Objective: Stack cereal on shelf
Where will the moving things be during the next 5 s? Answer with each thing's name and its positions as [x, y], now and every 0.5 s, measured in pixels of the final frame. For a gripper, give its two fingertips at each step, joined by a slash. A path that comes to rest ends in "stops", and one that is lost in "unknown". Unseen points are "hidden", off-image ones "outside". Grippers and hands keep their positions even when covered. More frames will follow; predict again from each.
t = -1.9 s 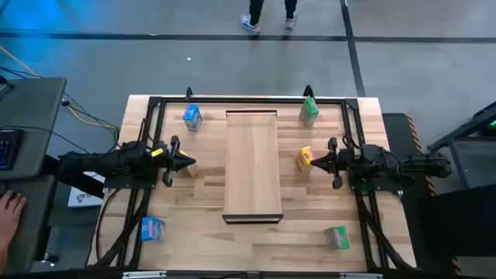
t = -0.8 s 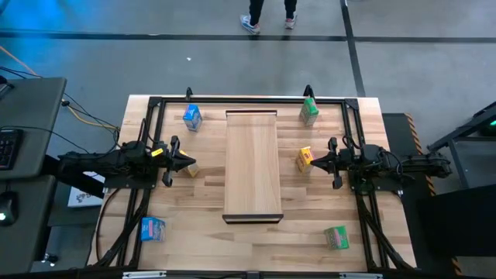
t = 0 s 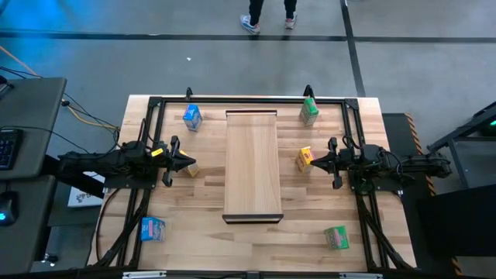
green cereal box: [309, 112] [309, 112] [309, 112] [309, 112] [309, 112] [309, 112] [309, 112] [309, 112] [310, 112] [297, 111] [289, 111]
robot's right gripper: [310, 163]/[310, 163] [310, 163]/[310, 163] [310, 163]/[310, 163] [346, 124]/[346, 124] [321, 109]/[324, 107] [305, 99]/[322, 97] [302, 107]/[318, 105] [304, 109]/[315, 108] [308, 109]/[313, 108] [308, 94]/[312, 93] [278, 123]/[280, 117]

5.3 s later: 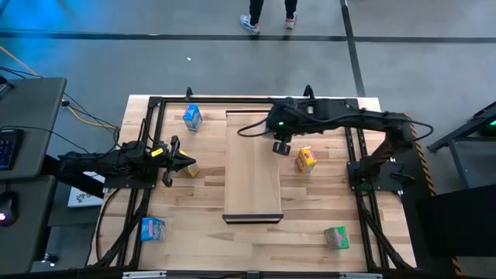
robot's right gripper: [274, 131]/[276, 125] [269, 132]/[270, 126] [267, 129]/[269, 122] [265, 131]/[268, 119] [274, 124]/[277, 111] [290, 146]/[292, 141] [276, 140]/[276, 140] [278, 132]/[278, 132] [277, 129]/[277, 129] [276, 122]/[276, 122] [278, 116]/[278, 116]

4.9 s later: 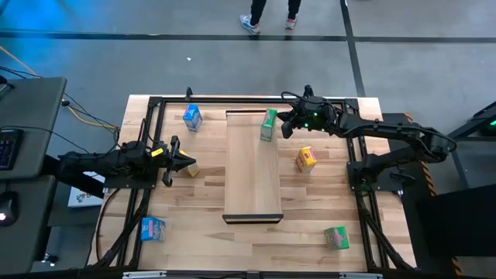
robot's right gripper: [277, 115]/[277, 115] [276, 129]/[276, 129] [273, 122]/[273, 122] [277, 121]/[277, 121] [295, 131]/[296, 130] [323, 166]/[325, 158] [347, 190]/[361, 184] [335, 230]/[353, 225] [333, 237]/[352, 231] [334, 239]/[348, 234] [335, 239]/[344, 236]

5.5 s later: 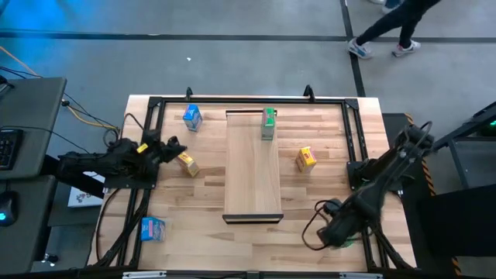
green cereal box: [339, 236] [313, 214] [285, 195] [264, 192] [252, 196] [249, 189] [246, 181] [239, 149] [231, 116] [235, 126] [237, 134]
robot's left gripper: [186, 148]/[186, 148] [179, 127]/[175, 130] [217, 132]/[211, 140] [243, 164]/[240, 168] [248, 183]/[247, 186] [246, 188]/[243, 192] [246, 187]/[244, 191] [237, 180]/[235, 182] [228, 116]/[231, 121] [232, 126]/[236, 131] [237, 136]/[237, 142]
robot's right gripper: [339, 237]/[343, 235] [324, 216]/[327, 215] [292, 193]/[293, 191] [268, 196]/[269, 194] [258, 195]/[259, 192] [254, 186]/[255, 184] [254, 189]/[256, 186] [273, 186]/[275, 180] [287, 174]/[292, 167] [284, 169]/[290, 162] [260, 147]/[266, 138]

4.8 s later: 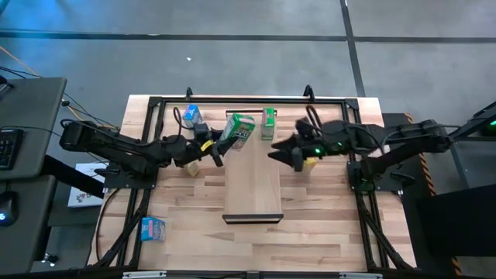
green cereal box: [237, 133] [236, 135] [235, 138] [237, 143] [240, 148] [241, 150] [243, 152] [237, 141] [231, 122] [235, 122] [242, 124]
robot's left gripper: [235, 132]/[238, 138] [233, 135]/[232, 141] [233, 138]/[232, 144] [234, 138]/[232, 145] [241, 152]/[238, 161] [246, 153]/[243, 164] [245, 153]/[243, 161] [237, 143]/[236, 149] [232, 121]/[237, 126] [237, 120]/[243, 124] [241, 123]/[247, 127]
robot's right gripper: [268, 154]/[271, 147] [248, 143]/[255, 134] [238, 136]/[244, 127] [240, 133]/[242, 130] [244, 140]/[246, 137] [247, 147]/[249, 144] [248, 150]/[249, 146] [254, 141]/[257, 134] [273, 130]/[278, 122] stops

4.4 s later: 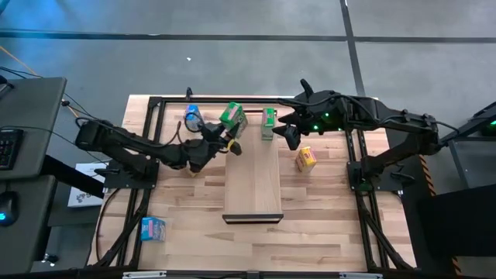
green cereal box: [234, 122] [241, 124] [244, 126] [246, 128] [246, 128] [246, 128] [246, 128] [250, 129] stops
robot's left gripper: [233, 120]/[239, 123] [242, 122]/[248, 125] [243, 126]/[250, 130] [243, 125]/[252, 131] [232, 112]/[241, 120] [230, 125]/[230, 126] [239, 132]/[239, 132] [242, 141]/[242, 141] [232, 139]/[232, 139] [196, 137]/[196, 137] [194, 130]/[194, 130]
robot's right gripper: [273, 129]/[279, 122] [273, 130]/[279, 122] [273, 130]/[279, 121] [273, 130]/[279, 122] [273, 130]/[279, 122] [273, 130]/[279, 121] [273, 128]/[279, 120] [273, 128]/[279, 120] [275, 129]/[281, 120] [293, 146]/[300, 137] [310, 163]/[319, 160]

